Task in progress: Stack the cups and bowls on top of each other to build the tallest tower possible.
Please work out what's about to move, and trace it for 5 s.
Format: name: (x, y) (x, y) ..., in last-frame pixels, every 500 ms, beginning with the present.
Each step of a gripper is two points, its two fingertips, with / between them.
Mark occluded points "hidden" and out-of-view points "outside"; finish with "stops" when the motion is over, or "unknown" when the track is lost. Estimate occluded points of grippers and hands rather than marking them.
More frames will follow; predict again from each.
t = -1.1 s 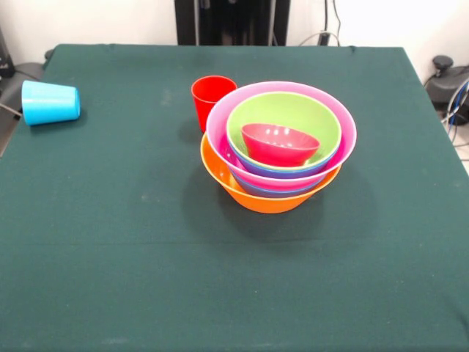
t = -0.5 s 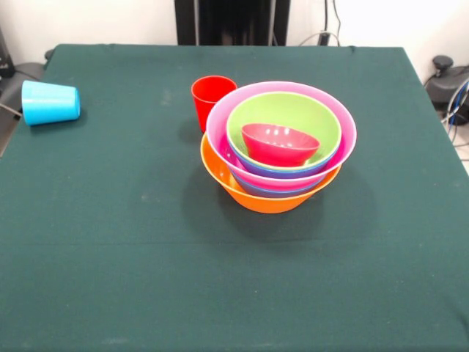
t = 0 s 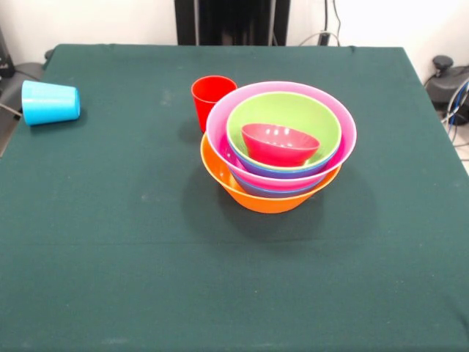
gripper: outside (218, 4)/(197, 5) (212, 33)/(191, 35) (213, 48)/(192, 51) (214, 53)/(194, 57) (212, 64)/(191, 69) (208, 75)/(188, 81) (207, 77)/(188, 83) (207, 77)/(188, 83) (212, 75)/(193, 82) (209, 57)/(190, 63)

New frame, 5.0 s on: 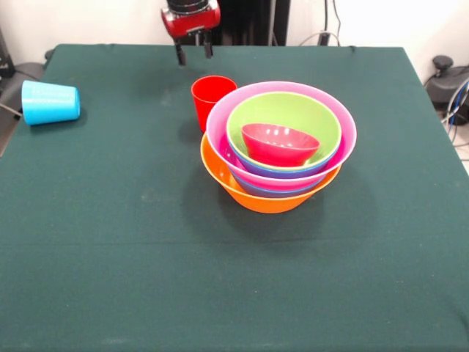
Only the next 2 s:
gripper: (209, 57)/(190, 63) (195, 36)/(176, 40) (192, 29)/(172, 33) (186, 31)/(166, 33) (179, 32)/(158, 34)

